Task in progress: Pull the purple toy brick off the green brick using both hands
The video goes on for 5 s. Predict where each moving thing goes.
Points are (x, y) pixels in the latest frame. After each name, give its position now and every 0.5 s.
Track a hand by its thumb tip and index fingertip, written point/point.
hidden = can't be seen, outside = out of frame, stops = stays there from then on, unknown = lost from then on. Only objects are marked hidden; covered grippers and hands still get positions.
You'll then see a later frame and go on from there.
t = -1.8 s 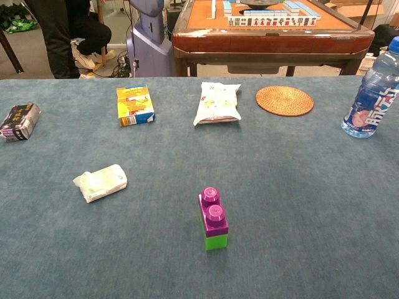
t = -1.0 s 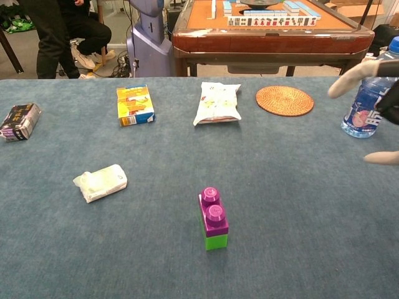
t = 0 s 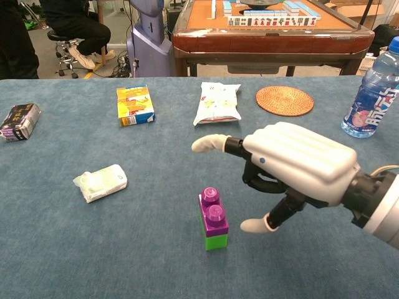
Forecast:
purple toy brick: (213, 213) (213, 213) (212, 209) (216, 199) (216, 199) (216, 199) (216, 199) (218, 201) (220, 204) stops
green toy brick: (213, 226) (213, 226) (212, 222) (215, 212) (216, 212) (216, 212) (216, 212) (217, 214) (219, 217) stops
right robot hand: (243, 226)/(194, 148) (222, 235)/(173, 158) (218, 230)/(175, 156) (232, 214)/(191, 145) (243, 207)/(198, 138) (254, 199)/(207, 140) (249, 208)/(201, 153) (245, 216)/(202, 170) (243, 219)/(209, 184) (240, 220)/(207, 187) (237, 222)/(207, 189)

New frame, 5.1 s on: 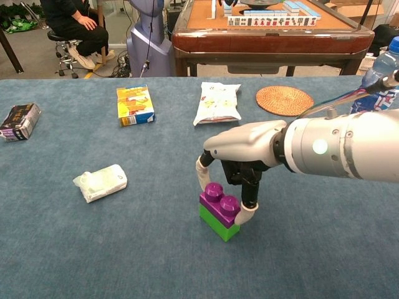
purple toy brick: (221, 206) (220, 185) (231, 89) (225, 26) (203, 10) (177, 17) (173, 27) (166, 35) (162, 43) (159, 49) (157, 53)
green toy brick: (220, 219) (218, 200) (223, 109) (213, 49) (191, 34) (167, 40) (165, 50) (157, 56) (153, 64) (151, 70) (151, 76)
left robot hand: outside outside (37, 103)/(57, 41) (82, 79)/(96, 21) (129, 52)/(135, 1) (136, 65)/(133, 10) (147, 80)/(143, 22) (148, 85)/(147, 38) (151, 87)/(147, 44) (152, 89)/(145, 50) (154, 91)/(144, 53)
right robot hand: (237, 222)/(207, 190) (236, 203)/(206, 169) (245, 113)/(217, 73) (235, 52)/(211, 14) (209, 34)/(192, 0) (181, 39)/(176, 0) (176, 49)/(176, 1) (164, 54)/(172, 12) (160, 62)/(169, 22) (158, 68)/(166, 29) (156, 73)/(164, 34)

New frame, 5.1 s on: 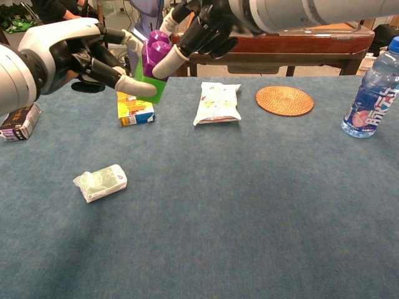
purple toy brick: (157, 54) (156, 55) (156, 54) (155, 51) (155, 45) (169, 48) (205, 67) (229, 112) (238, 135) stops
green toy brick: (151, 77) (155, 77) (157, 77) (158, 77) (158, 80) (158, 91) (159, 107) (171, 161) (206, 130) stops
left robot hand: (155, 91)/(143, 54) (156, 94)/(143, 54) (158, 95)/(143, 54) (160, 97)/(143, 56) (161, 103)/(144, 58) (160, 114)/(147, 66) (159, 131)/(154, 81) (158, 154)/(170, 97) (140, 144)/(147, 72) (34, 120)/(40, 45) outside
right robot hand: (155, 73)/(163, 35) (154, 73)/(162, 36) (154, 72)/(162, 35) (154, 70)/(161, 33) (154, 64)/(162, 27) (169, 69)/(175, 30) (208, 87)/(206, 47) (236, 122)/(223, 80) (255, 111)/(238, 44) (337, 98)/(316, 40) outside

